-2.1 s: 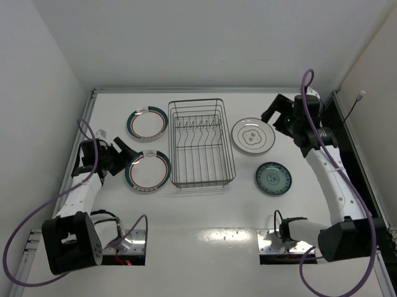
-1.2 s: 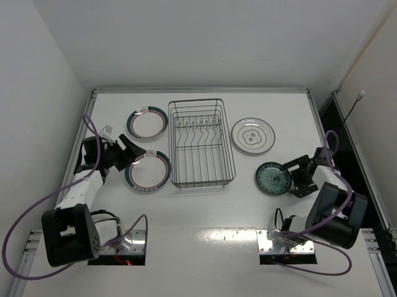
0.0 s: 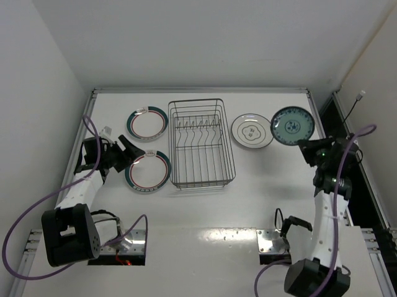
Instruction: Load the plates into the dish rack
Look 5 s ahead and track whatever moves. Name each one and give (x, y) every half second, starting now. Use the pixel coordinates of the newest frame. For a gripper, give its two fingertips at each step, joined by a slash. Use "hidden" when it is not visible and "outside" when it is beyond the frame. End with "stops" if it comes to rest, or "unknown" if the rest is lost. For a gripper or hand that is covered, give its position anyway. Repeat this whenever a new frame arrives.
small blue patterned plate: (292, 126) (246, 114) (226, 114) hidden hidden hidden (216, 127) (216, 127) (216, 127) (216, 127) hidden
white plate with thin dark rim: (252, 131) (252, 131) (252, 131) (252, 131) (252, 131) (252, 131) (252, 131) (252, 130) (251, 121) (250, 94) hidden
robot's left gripper: (135, 160)/(144, 152) (135, 161)/(145, 153) (136, 162)/(145, 154) (137, 163)/(146, 154) (136, 163)/(145, 155) (123, 157)/(137, 151) (127, 159)/(141, 153) (130, 159)/(144, 153) stops
robot's right gripper: (299, 141)/(299, 141) (254, 118)/(254, 118) (239, 120)/(239, 120) (230, 124)/(230, 124) (226, 127)/(227, 127) (223, 129)/(225, 129) (257, 123)/(263, 126) (263, 143)/(267, 152) (263, 142)/(263, 142) (271, 100)/(271, 100) (232, 117)/(232, 117)

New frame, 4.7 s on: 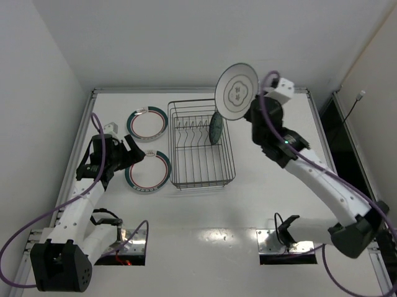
white plate with thin dark rim: (236, 92) hidden (215, 116) (208, 123) stops
green and red rimmed plate: (148, 171) (148, 171) (148, 171) (148, 171) (148, 171) (148, 171) (149, 170) (155, 167) (150, 161) (150, 165) (151, 169)
robot's left gripper: (131, 159)/(144, 154) (131, 159)/(144, 154) (131, 159)/(144, 154) (131, 159)/(144, 154) (127, 165)/(142, 157) (131, 186)/(141, 172) (138, 190)/(142, 183) (139, 181)/(139, 181) (133, 165)/(133, 165) (135, 179)/(135, 179) (136, 184)/(136, 184)
robot's right gripper: (253, 102)/(253, 102) (230, 115)/(230, 115) (222, 111)/(222, 111) (210, 114)/(210, 114) (214, 114)/(219, 113) (223, 104)/(229, 104) (221, 108)/(226, 108) (224, 112)/(229, 111) stops

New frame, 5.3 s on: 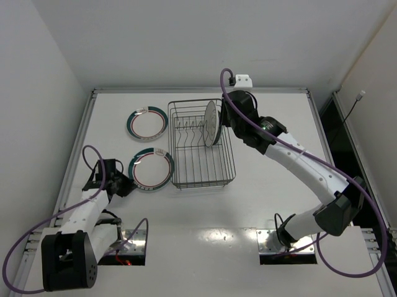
green and red rimmed plate: (151, 169) (152, 170) (152, 170) (151, 162) (135, 137) (159, 130) (167, 126) (170, 124) (183, 121) (203, 115) (209, 118)
robot's left gripper: (136, 186)/(136, 186) (135, 186)/(136, 184) (135, 187)/(138, 183) (138, 178)/(139, 178) (116, 144)/(116, 144) (137, 135)/(137, 135) (147, 131)/(147, 130) (151, 130)/(151, 130) (151, 132)/(152, 131) (124, 143)/(136, 134) (118, 156)/(131, 147)
robot's right gripper: (224, 111)/(229, 111) (226, 113)/(231, 113) (226, 113)/(231, 114) (228, 114)/(232, 114) (219, 114)/(225, 114) (193, 122)/(197, 126) (191, 121)/(194, 125) (189, 127)/(191, 129) (191, 130)/(191, 130) (223, 113)/(224, 113) (222, 115)/(222, 115)

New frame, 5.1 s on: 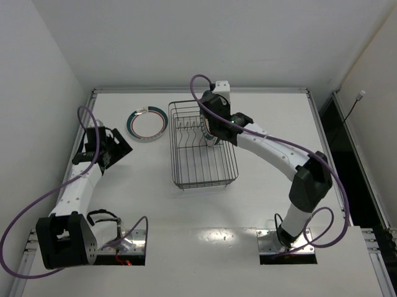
green and red rimmed plate: (210, 118) (206, 122) (202, 124) stops
green and red rimmed plate: (147, 123) (147, 123) (147, 123) (147, 123) (147, 123) (147, 124) (139, 120) (138, 102) (175, 116) (195, 111) (207, 98)
robot's left gripper: (118, 158)/(131, 149) (117, 158)/(130, 149) (119, 158)/(131, 149) (126, 153)/(136, 142) (136, 151)/(141, 139) (137, 136)/(138, 134) (121, 132)/(121, 132) (125, 116)/(125, 116) (155, 126)/(155, 126) (141, 144)/(150, 136) (120, 151)/(134, 144)
robot's right gripper: (220, 115)/(220, 115) (213, 116)/(213, 116) (206, 124)/(210, 123) (213, 124)/(218, 125) (213, 126)/(217, 126) (213, 123)/(218, 123) (212, 122)/(218, 123) (190, 113)/(205, 115) (181, 132)/(184, 135) (207, 124)/(207, 125) (204, 121)/(205, 122)

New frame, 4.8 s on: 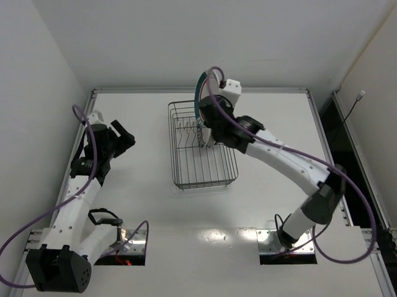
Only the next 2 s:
green and red rimmed plate: (207, 98) hidden (199, 125) stops
robot's left gripper: (120, 145)/(133, 137) (121, 151)/(135, 144) stops
robot's right gripper: (212, 114)/(212, 114) (205, 128)/(206, 128) (205, 130)/(206, 130) (202, 129)/(207, 129) (230, 93)/(256, 98)

